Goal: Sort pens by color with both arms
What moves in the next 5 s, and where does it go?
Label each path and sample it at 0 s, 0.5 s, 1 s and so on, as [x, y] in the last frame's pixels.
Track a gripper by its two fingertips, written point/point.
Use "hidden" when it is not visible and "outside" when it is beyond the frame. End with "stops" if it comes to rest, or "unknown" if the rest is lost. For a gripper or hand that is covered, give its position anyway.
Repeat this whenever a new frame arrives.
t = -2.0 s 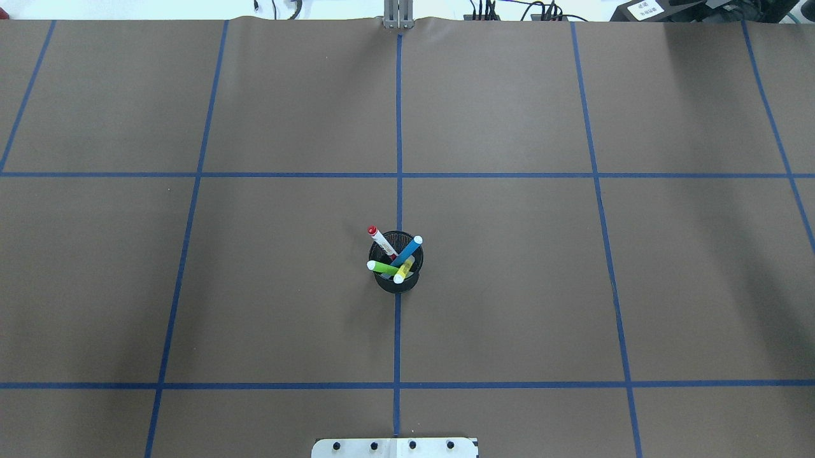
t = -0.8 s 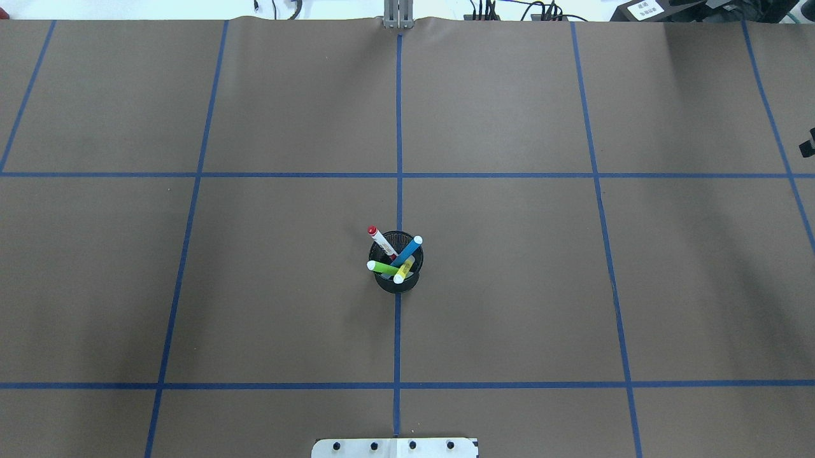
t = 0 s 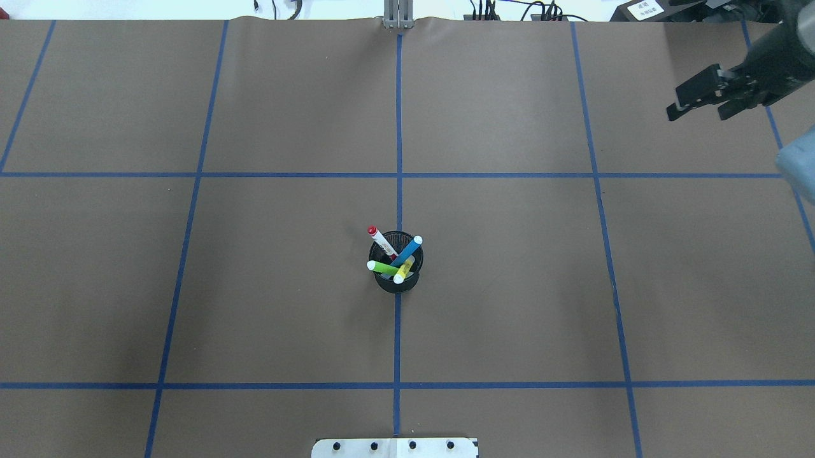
robot's left gripper: outside outside outside/[12, 103] [20, 126]/[67, 118] [25, 129]/[73, 121] stops
robot's right gripper: [667, 116]/[715, 115] [581, 134]/[630, 139] [498, 165]/[550, 180] [437, 197]/[486, 218] [413, 203]/[456, 220] [409, 212]/[445, 224] [406, 228]/[440, 239] [408, 232]/[435, 240] [409, 232]/[431, 238] [408, 233]/[425, 238] [410, 236]/[420, 238]

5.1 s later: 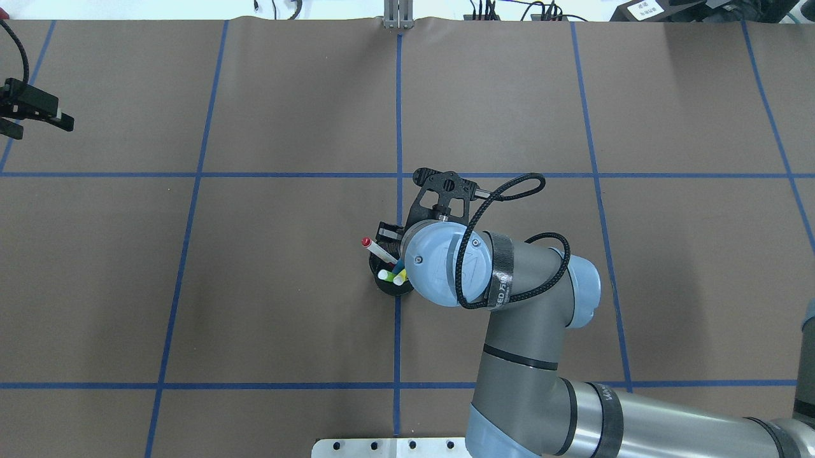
blue pen: [405, 261] [403, 252] [409, 239] [434, 206] [452, 161] [463, 121] hidden hidden hidden hidden hidden
robot's right gripper: [410, 235]/[420, 238] [410, 225]/[420, 228] [423, 203]/[434, 206] [448, 170]/[459, 174] [471, 124]/[482, 127] [475, 76]/[487, 78] [474, 45]/[485, 45] [476, 13]/[487, 12] [490, 4]/[500, 3] [487, 21]/[497, 20] [475, 50]/[491, 50]

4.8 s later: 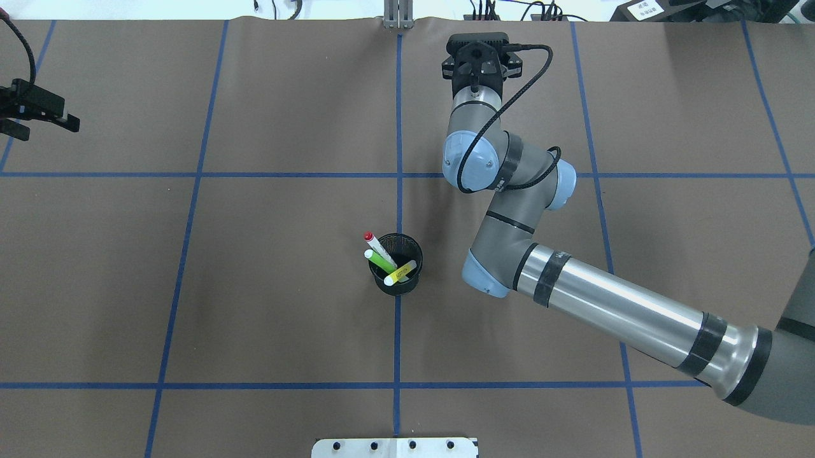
robot's left gripper: [29, 134]/[76, 127] [30, 132]/[77, 125] [30, 132]/[77, 125] [31, 131]/[77, 124] [31, 130]/[78, 123] [36, 127]/[83, 119] [114, 134]/[161, 124] [211, 156]/[261, 145] [283, 198]/[335, 188] [319, 219]/[367, 212] [348, 230]/[377, 226]
robot's right gripper: [480, 40]/[490, 39] [467, 57]/[501, 56] [438, 55]/[488, 53] [423, 93]/[473, 94] [419, 156]/[472, 157] [414, 198]/[467, 200] [427, 170]/[481, 170] [491, 132]/[545, 124] [562, 117]/[614, 100] [600, 114]/[650, 94] [602, 114]/[652, 94]

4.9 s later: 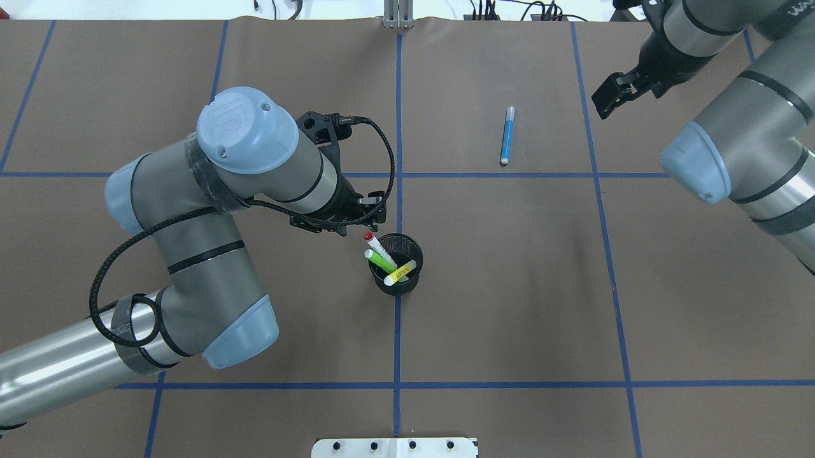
robot's left gripper: [346, 229]/[375, 225] [356, 230]/[386, 226] [364, 231]/[394, 227] [364, 206]/[393, 203] [356, 206]/[383, 205] [359, 213]/[386, 212] [361, 221]/[386, 220] [360, 224]/[384, 223] [363, 231]/[386, 231] [362, 234]/[382, 233] [360, 236]/[380, 235]

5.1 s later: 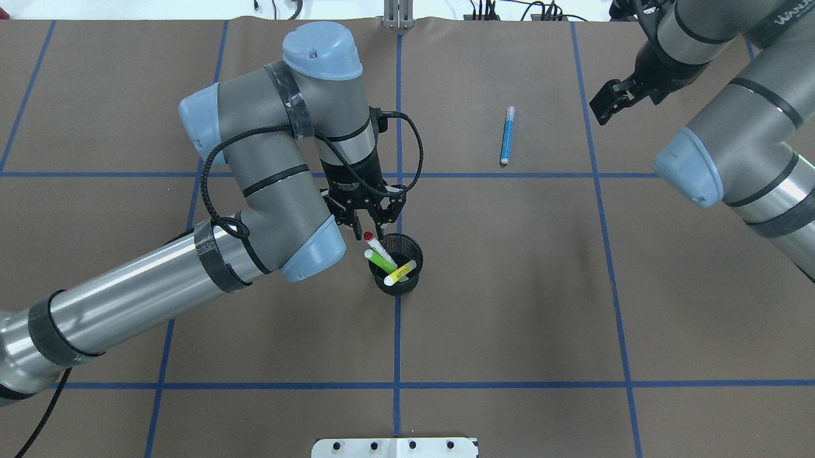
white marker with red cap: [386, 254] [386, 254] [378, 256] [383, 256] [383, 257] [380, 241] [374, 194] [387, 151] [410, 121] hidden hidden
green pen: [386, 266] [386, 266] [386, 274] [390, 277] [397, 280] [392, 276] [386, 272] [386, 272] [386, 272] [386, 272] hidden
robot's left gripper: [360, 236]/[380, 236] [362, 239]/[382, 238] [367, 240]/[379, 239] [372, 239]/[383, 239] [369, 243]/[380, 243] [364, 221]/[375, 221] [353, 175]/[365, 174] [358, 124]/[370, 123] [392, 105]/[402, 104] [427, 98]/[437, 97] [451, 100]/[460, 98]

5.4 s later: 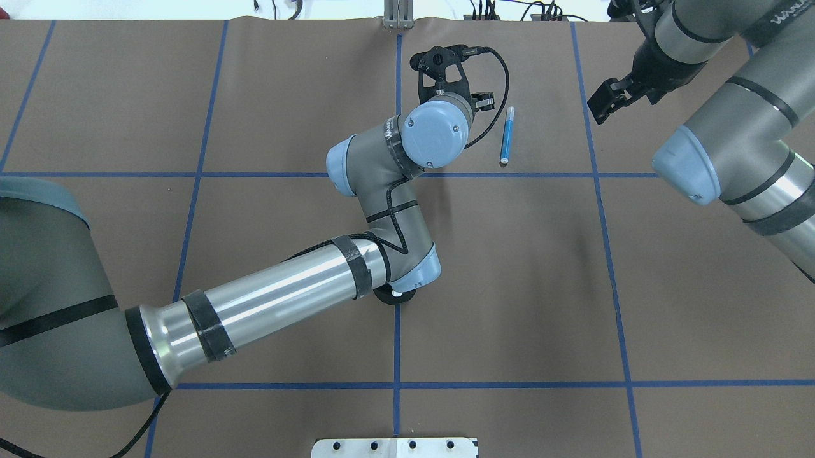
robot's left gripper: [456, 101]/[465, 99] [463, 100]/[472, 98] [461, 104]/[471, 102] [452, 106]/[486, 101] [457, 105]/[504, 99] [461, 105]/[512, 100] [414, 139]/[467, 140] [362, 186]/[415, 188] [338, 204]/[389, 206] [285, 185]/[339, 186] [219, 171]/[270, 181]
robot's right gripper: [598, 119]/[647, 101] [598, 119]/[647, 101] [598, 119]/[647, 100] [598, 119]/[647, 100] [598, 119]/[647, 100] [598, 119]/[648, 100] [598, 119]/[648, 100] [599, 119]/[648, 100] [591, 117]/[642, 101] [529, 121]/[581, 117] [448, 141]/[500, 151]

